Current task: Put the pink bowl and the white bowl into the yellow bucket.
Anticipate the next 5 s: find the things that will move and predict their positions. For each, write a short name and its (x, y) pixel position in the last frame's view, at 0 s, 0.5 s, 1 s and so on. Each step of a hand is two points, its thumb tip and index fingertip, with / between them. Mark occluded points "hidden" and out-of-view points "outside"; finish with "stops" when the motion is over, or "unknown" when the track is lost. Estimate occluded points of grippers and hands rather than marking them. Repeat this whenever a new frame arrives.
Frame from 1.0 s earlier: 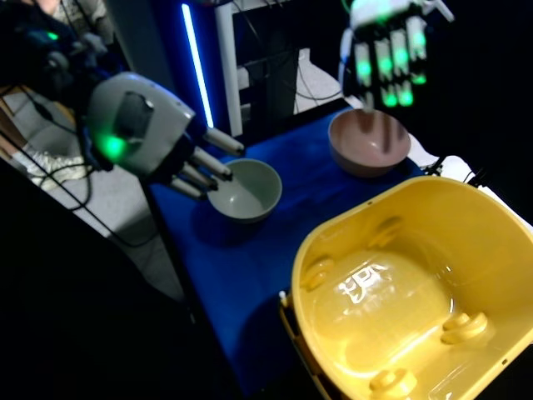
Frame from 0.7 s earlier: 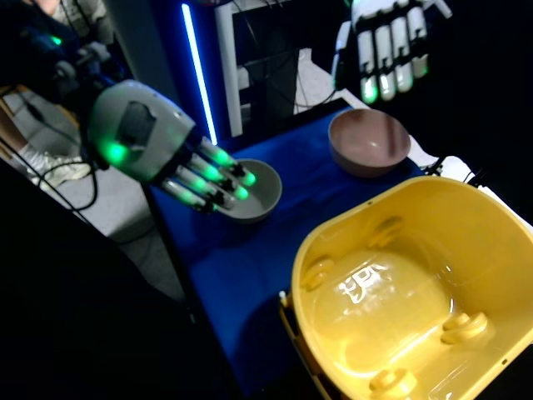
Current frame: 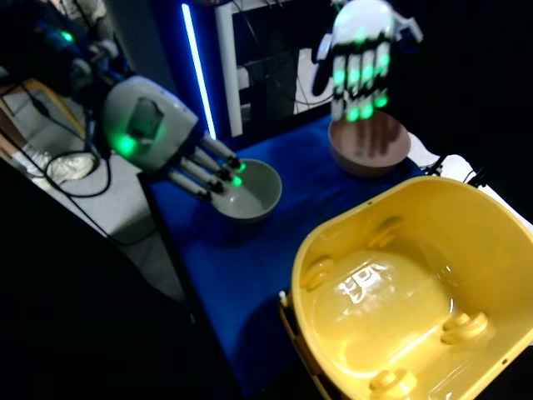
white bowl: (245, 191) (245, 191) (240, 191) (242, 191) (243, 189) (244, 184) (253, 159) (273, 139) (297, 129) (329, 105) (337, 132)
pink bowl: (369, 143) (369, 143) (369, 143) (369, 143) (371, 141) (375, 136) (383, 110) (402, 97) (439, 71) (467, 51) (459, 62)
left robot hand: (198, 154)/(242, 168) (200, 153)/(248, 166) (207, 166)/(248, 180) (213, 175)/(263, 187) (217, 178)/(263, 185) (222, 177)/(252, 177) (229, 152)/(256, 149) (247, 130)/(274, 127) (267, 119)/(294, 113) (291, 101)/(321, 92) (299, 124)/(328, 116)
right robot hand: (316, 93)/(337, 118) (314, 93)/(336, 122) (319, 112)/(336, 138) (320, 124)/(345, 153) (328, 128)/(350, 153) (347, 112)/(359, 143) (350, 90)/(357, 112) (361, 77)/(371, 97) (387, 57)/(406, 67) (400, 60)/(428, 44) (390, 62)/(418, 66)

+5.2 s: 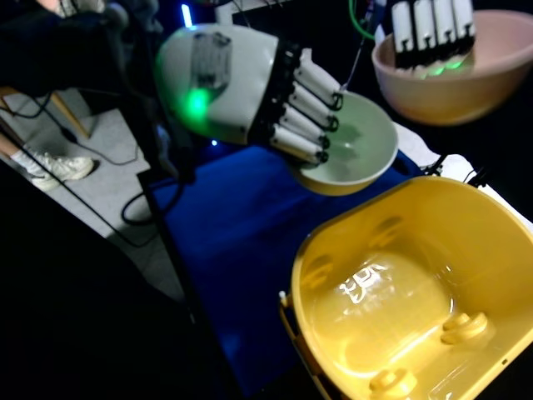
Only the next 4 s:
white bowl: (340, 143) (380, 147) (419, 164) (421, 204) (426, 236) (405, 253) (381, 273) (358, 293) (356, 322)
pink bowl: (456, 67) (485, 71) (506, 73) (517, 106) (517, 157) (497, 198) (473, 227) (449, 254) (440, 266)
left robot hand: (301, 133)/(331, 125) (334, 135)/(366, 124) (364, 147)/(402, 131) (361, 185)/(405, 163) (367, 215)/(415, 195) (357, 231)/(403, 215) (360, 231)/(414, 218) (367, 227)/(431, 217) (368, 227)/(435, 216)
right robot hand: (386, 62)/(415, 75) (404, 67)/(427, 71) (421, 68)/(450, 66) (433, 109)/(462, 96) (431, 133)/(453, 146) (417, 162)/(434, 183) (410, 175)/(440, 201) (404, 183)/(452, 215) (396, 180)/(463, 218)

